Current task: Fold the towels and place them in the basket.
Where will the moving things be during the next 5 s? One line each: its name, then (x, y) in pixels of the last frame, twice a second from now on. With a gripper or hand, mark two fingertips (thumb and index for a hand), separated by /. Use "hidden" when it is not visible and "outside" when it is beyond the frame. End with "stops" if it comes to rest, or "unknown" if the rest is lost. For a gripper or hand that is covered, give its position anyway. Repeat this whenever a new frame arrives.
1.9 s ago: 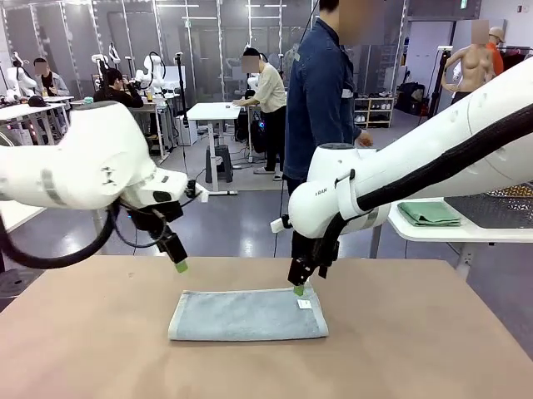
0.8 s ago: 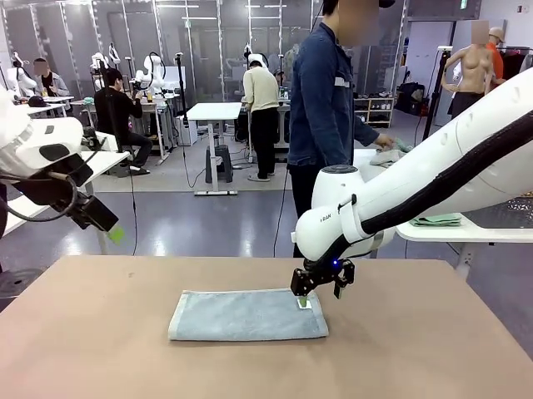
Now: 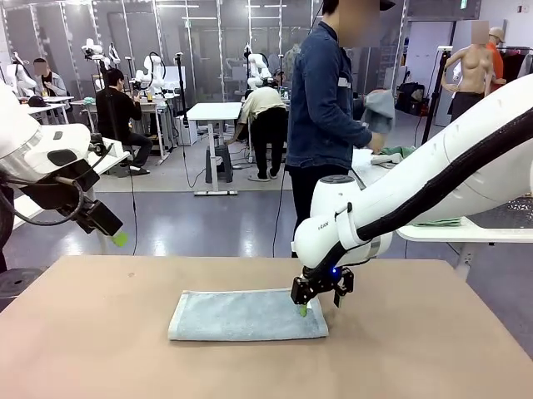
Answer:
light blue towel: (248, 315) (249, 315) (256, 314) (266, 313) (275, 313) (284, 309) (270, 311) (263, 312) (259, 313) stops
grey-blue towel: (379, 111) (376, 134) (386, 145) (385, 148) (385, 151) hidden hidden hidden hidden hidden hidden
hand on the left: (383, 137)/(384, 144) (388, 123)/(392, 128) (395, 120)/(401, 126) (394, 126)/(401, 131) (394, 132)/(400, 137) (384, 148)/(390, 154) outside outside outside outside outside
hand on the right: (374, 96)/(383, 93) (371, 110)/(379, 109) (384, 113)/(391, 116) (384, 117)/(391, 120) (383, 121)/(390, 125) (390, 121)/(397, 124) (399, 107)/(408, 109) outside outside outside outside
robot's right gripper: (335, 306)/(304, 313) (320, 314)/(314, 315) (322, 310)/(311, 312) (318, 311)/(314, 312) (331, 303)/(327, 304) (331, 273)/(326, 274) (289, 274)/(284, 276) (262, 281)/(258, 282) (256, 286)/(240, 290) (256, 282)/(228, 288) (258, 280)/(227, 285)

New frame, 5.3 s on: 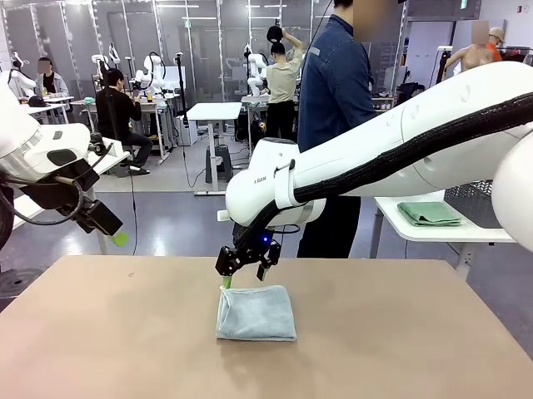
light blue towel: (257, 314) (257, 314) (257, 314) (257, 314) (257, 314) (257, 314) (257, 314) (257, 314) (254, 314) (248, 314) (242, 313)
robot's left gripper: (123, 243)/(96, 230) (123, 243)/(96, 230) (123, 243)/(96, 230) (123, 243)/(96, 230) (105, 228)/(77, 213) (44, 185)/(14, 169) outside outside stops
robot's right gripper: (258, 280)/(227, 286) (258, 280)/(226, 286) (258, 280)/(226, 286) (258, 280)/(226, 286) (260, 281)/(228, 284) (283, 289)/(254, 285) (297, 305)/(272, 297) (295, 317)/(271, 306) (291, 317)/(267, 306) (271, 315)/(264, 311) (267, 315)/(262, 312)

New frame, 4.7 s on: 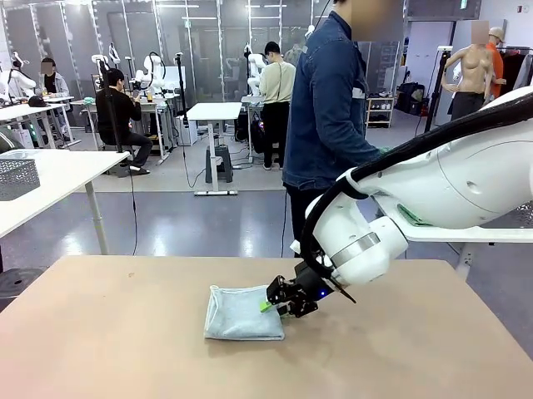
light blue towel: (244, 313) (240, 313) (240, 313) (241, 313) (266, 311) (326, 309) (392, 306) (420, 308) stops
green towel: (401, 155) hidden hidden hidden (401, 155) (401, 155) (401, 155) (401, 155) (401, 155) (407, 152) (422, 126)
hand on the left: outside outside outside outside outside (362, 219)/(353, 226) (353, 230)/(347, 240) (351, 222)/(344, 226) (351, 193)/(341, 198) (310, 197)/(303, 204) (286, 203)/(282, 209)
hand on the right: outside outside outside outside outside outside outside outside (379, 143)/(386, 141) (391, 145)/(396, 142) (408, 104)/(415, 97)
robot's right gripper: (270, 316)/(262, 311) (265, 315)/(263, 314) (265, 315)/(263, 314) (265, 315)/(264, 314) (282, 306)/(281, 305) (352, 307)/(350, 306) (422, 307)/(420, 306) (447, 306)/(445, 305) (462, 309)/(438, 304) (472, 296)/(442, 293) (471, 295)/(441, 291)

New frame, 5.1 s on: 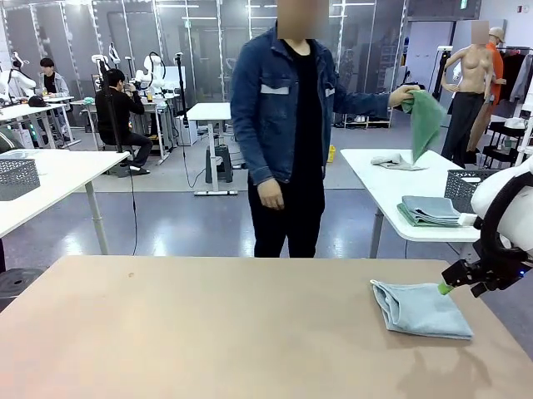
green towel: (425, 121) (344, 160) (248, 205) (247, 241) (236, 330) (231, 332) (236, 321) stops
hand on the left: (281, 204)/(277, 209) (255, 194)/(252, 201) (231, 178)/(228, 186) (208, 202)/(205, 211) (177, 255)/(174, 266) (193, 279)/(191, 288) (204, 245)/(201, 253) (204, 225)/(201, 232) (246, 225)/(239, 231) (296, 226)/(285, 232) (330, 212)/(319, 217)
hand on the right: (411, 96)/(419, 88) (350, 129)/(355, 128) (267, 180)/(266, 187) (292, 217)/(289, 226) (307, 264)/(302, 275) (297, 278)/(294, 288) (309, 239)/(313, 251) (317, 197)/(318, 205) (337, 178)/(341, 183) (358, 165)/(365, 167) (369, 152)/(376, 152)
robot's right gripper: (472, 295)/(442, 291) (471, 295)/(441, 291) (483, 271)/(452, 271) outside/(510, 202) outside outside outside outside outside outside outside

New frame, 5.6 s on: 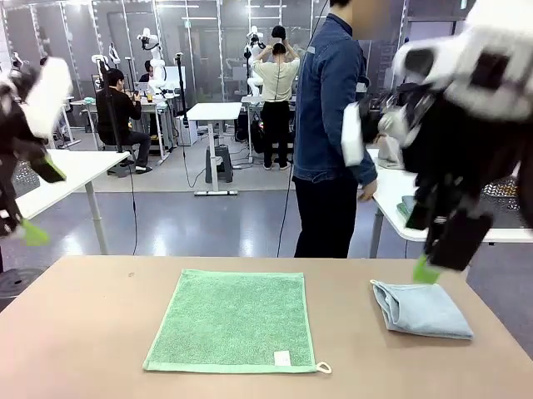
light grey towel: (391, 152) hidden hidden hidden hidden (450, 135) (434, 148) (413, 165) (393, 182) stops
hand on the left: (370, 196)/(360, 200) outside outside outside outside (452, 119)/(451, 127) (430, 136)/(427, 144) (402, 157)/(398, 166) (374, 179)/(369, 187) (402, 175)/(398, 182) (422, 174)/(419, 182)
hand on the right: (383, 136)/(390, 135) outside outside outside outside (406, 107)/(413, 111) outside outside outside outside outside
robot's left gripper: (41, 238)/(61, 183) (64, 283)/(84, 231) (65, 282)/(84, 230) (86, 327)/(109, 280) (112, 358)/(134, 315) (141, 377)/(156, 336) (147, 383)/(160, 344) (150, 384)/(163, 345) (151, 387)/(164, 350) stops
robot's right gripper: (415, 231)/(422, 277) (389, 264)/(396, 311) (386, 263)/(393, 311) (357, 303)/(364, 347) (329, 339)/(334, 380) (313, 350)/(317, 388) (305, 351)/(310, 385) (304, 349)/(308, 381) stops

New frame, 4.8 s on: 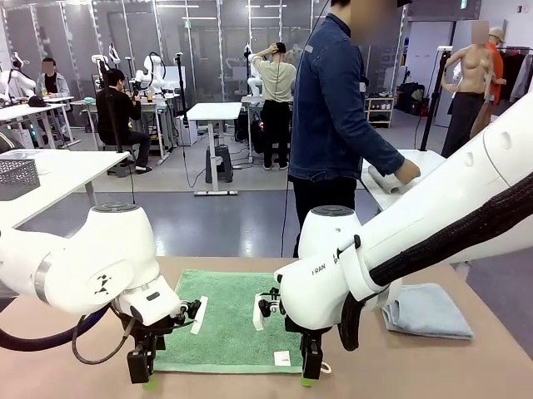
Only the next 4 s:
light grey towel: (394, 180) (395, 180) (395, 180) (395, 181) (395, 180) (394, 173) (390, 165) hidden hidden
hand on the left: (419, 172)/(416, 180) (427, 176)/(425, 185) (428, 175)/(426, 185) (423, 175)/(421, 184) (413, 177)/(412, 186) (401, 177)/(401, 187) (397, 173)/(397, 182) outside outside
robot's left gripper: (151, 388)/(164, 352) (151, 386)/(163, 350) (158, 374)/(162, 364) (160, 371)/(164, 359) (162, 365)/(163, 363) (164, 362)/(165, 360) (156, 345)/(157, 343) (168, 312)/(168, 310) (188, 284)/(188, 282)
robot's right gripper: (305, 351)/(305, 383) (304, 351)/(305, 383) (303, 356)/(304, 381) (301, 359)/(301, 374) (302, 365)/(302, 367) (304, 358)/(304, 359) (303, 331)/(303, 333) (306, 307)/(306, 309) (297, 288)/(297, 290)

